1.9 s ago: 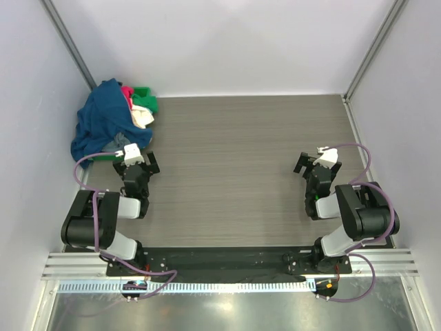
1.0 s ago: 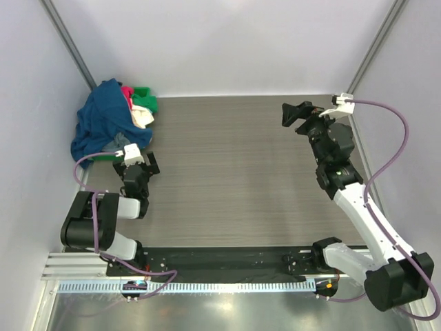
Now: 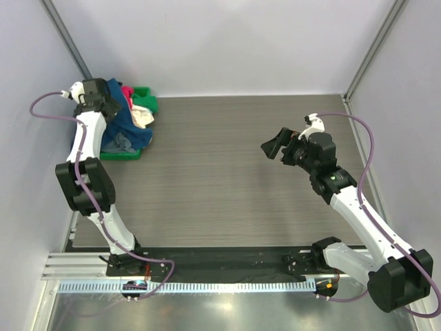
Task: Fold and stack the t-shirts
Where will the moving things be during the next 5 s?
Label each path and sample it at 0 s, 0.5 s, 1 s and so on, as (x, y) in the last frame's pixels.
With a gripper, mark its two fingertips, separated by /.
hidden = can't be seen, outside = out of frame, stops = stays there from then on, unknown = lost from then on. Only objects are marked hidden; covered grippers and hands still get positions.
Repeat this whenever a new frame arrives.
dark blue t-shirt with Mickey print: (107, 123) (107, 121) (99, 117) (107, 123) (110, 127) (110, 128) (107, 125) (141, 101) (228, 138) (263, 153) (263, 153)
robot's left gripper: (101, 127)/(115, 111) (109, 116)/(109, 116) (158, 61)/(158, 61) (223, 107)/(248, 115) (107, 116)/(129, 104) (118, 133)/(137, 123) (127, 127)/(127, 126) (214, 52)/(214, 52) (230, 140)/(249, 145) (159, 130)/(178, 127) (140, 145)/(158, 139)
robot's right gripper: (263, 145)/(282, 149) (262, 148)/(282, 152) (274, 137)/(296, 144) (297, 130)/(320, 141) (267, 155)/(288, 161) (264, 157)/(285, 162) (264, 157)/(285, 162) (280, 144)/(301, 152) (295, 146)/(317, 157) (280, 152)/(300, 162) (239, 167)/(259, 170)

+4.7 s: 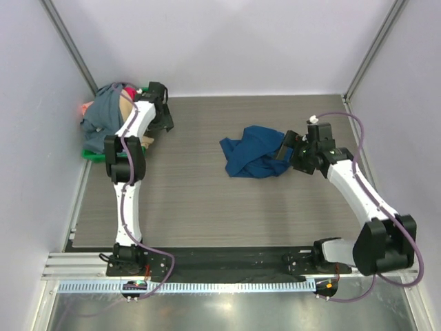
dark blue t-shirt with Mickey print: (263, 153) (263, 153) (264, 153) (271, 151) (277, 151) (275, 160) (269, 151) (248, 138) (230, 147) stops
robot's left gripper: (148, 136)/(166, 131) (141, 146)/(160, 139) (136, 175)/(157, 167) (142, 174)/(161, 168) (190, 171)/(209, 170) (221, 166)/(237, 163) (233, 160)/(234, 159) (159, 70)/(160, 70) (166, 175)/(184, 171) (176, 163)/(193, 159) (175, 155)/(190, 149)
robot's right gripper: (273, 157)/(293, 166) (231, 168)/(251, 170) (228, 171)/(237, 171) (235, 148)/(235, 148) (327, 126)/(327, 126) (317, 148)/(317, 148) (314, 138)/(314, 138) (347, 94)/(347, 94) (316, 153)/(316, 153) (315, 150)/(315, 150) (311, 154)/(312, 154)

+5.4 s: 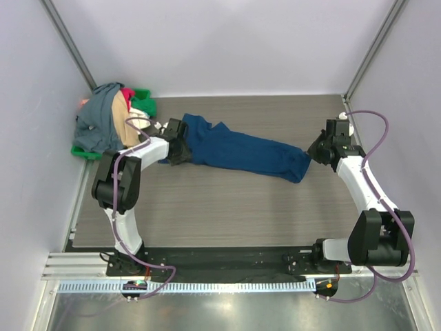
dark blue t-shirt with Mickey print: (232, 148) (238, 149) (242, 160) (253, 176) (254, 177) (248, 170) (238, 166) (229, 177) (233, 178) stops
robot's left gripper: (180, 162)/(187, 159) (173, 143)/(174, 143) (142, 125)/(142, 125) (164, 180)/(182, 174) (180, 179)/(194, 174) (188, 163)/(189, 162) (132, 120)/(132, 120) (156, 161)/(174, 153) (167, 179)/(185, 173) (196, 208)/(213, 208) (205, 214)/(211, 214)
robot's right gripper: (308, 153)/(308, 154) (311, 152)/(311, 152) (336, 134)/(336, 134) (324, 149)/(324, 149) (320, 149)/(321, 149) (323, 147)/(324, 147) (359, 133)/(359, 134) (319, 152)/(319, 152) (314, 155)/(314, 155) stops

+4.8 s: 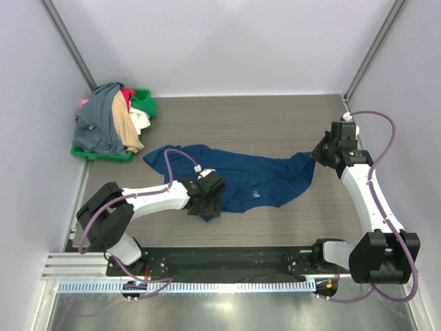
dark blue t-shirt with Mickey print: (233, 178) (233, 178) (247, 171) (242, 168) (268, 157) (256, 165) (238, 174) (238, 174) (244, 158) (245, 153) (245, 152)
robot's left gripper: (200, 214)/(216, 215) (208, 213)/(208, 213) (189, 167)/(189, 167) (110, 141)/(111, 141) (163, 92)/(163, 92) (165, 123)/(180, 120) (157, 147)/(176, 141) (161, 176)/(178, 169) (173, 161)/(188, 154) (172, 144)/(189, 136) (153, 176)/(174, 165)
robot's right gripper: (312, 155)/(313, 155) (312, 156)/(313, 156) (325, 133)/(325, 134) (405, 117)/(405, 117) (406, 58)/(406, 58) (294, 95)/(311, 104) (290, 110)/(307, 120) (278, 138)/(295, 148) (276, 114)/(292, 123) (275, 105)/(292, 114) (283, 117)/(303, 127)

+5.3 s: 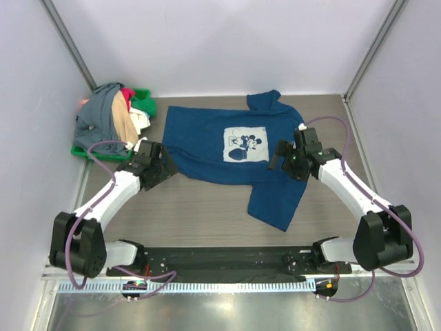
robot's left gripper: (156, 183)/(175, 171) (168, 173)/(179, 165) (175, 159)/(175, 159) (156, 170)/(174, 162) (153, 182)/(165, 173) (162, 170)/(167, 165) (163, 176)/(164, 176) (163, 180)/(164, 180) (163, 181)/(164, 181) (163, 182)/(163, 182) (160, 187)/(160, 186)
robot's right gripper: (269, 167)/(290, 176) (266, 169)/(286, 177) (266, 172)/(287, 180) (267, 168)/(289, 176) (269, 178)/(291, 186) (268, 180)/(290, 187) (269, 198)/(292, 205) (270, 217)/(293, 226) (272, 219)/(292, 228) (277, 221)/(281, 223) (279, 219)/(280, 219)

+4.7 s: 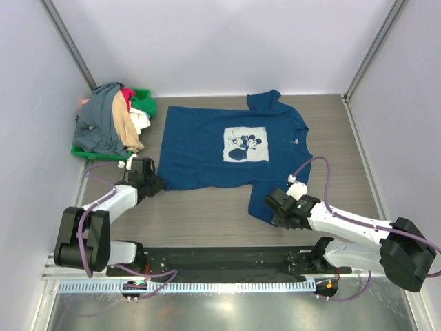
dark blue t-shirt with Mickey print: (241, 154) (239, 155) (238, 156) (236, 153) (234, 151) (234, 149) (234, 147) (234, 145) stops
robot's left gripper: (162, 186)/(162, 186) (159, 189)/(159, 189) (157, 195)/(157, 195) (154, 198)/(154, 198) (154, 190)/(154, 190) (157, 177)/(157, 177) (156, 169)/(156, 169) (156, 160)/(157, 160) (155, 160)/(156, 160) (148, 161)/(160, 150) (145, 176)/(159, 164)
robot's right gripper: (278, 221)/(278, 221) (281, 214)/(282, 214) (289, 210)/(289, 210) (291, 201)/(291, 202) (284, 170)/(284, 170) (285, 154)/(286, 154) (284, 141)/(284, 141) (282, 129)/(282, 129) (278, 124)/(279, 124) (266, 120)/(285, 125) (294, 144)/(312, 154)

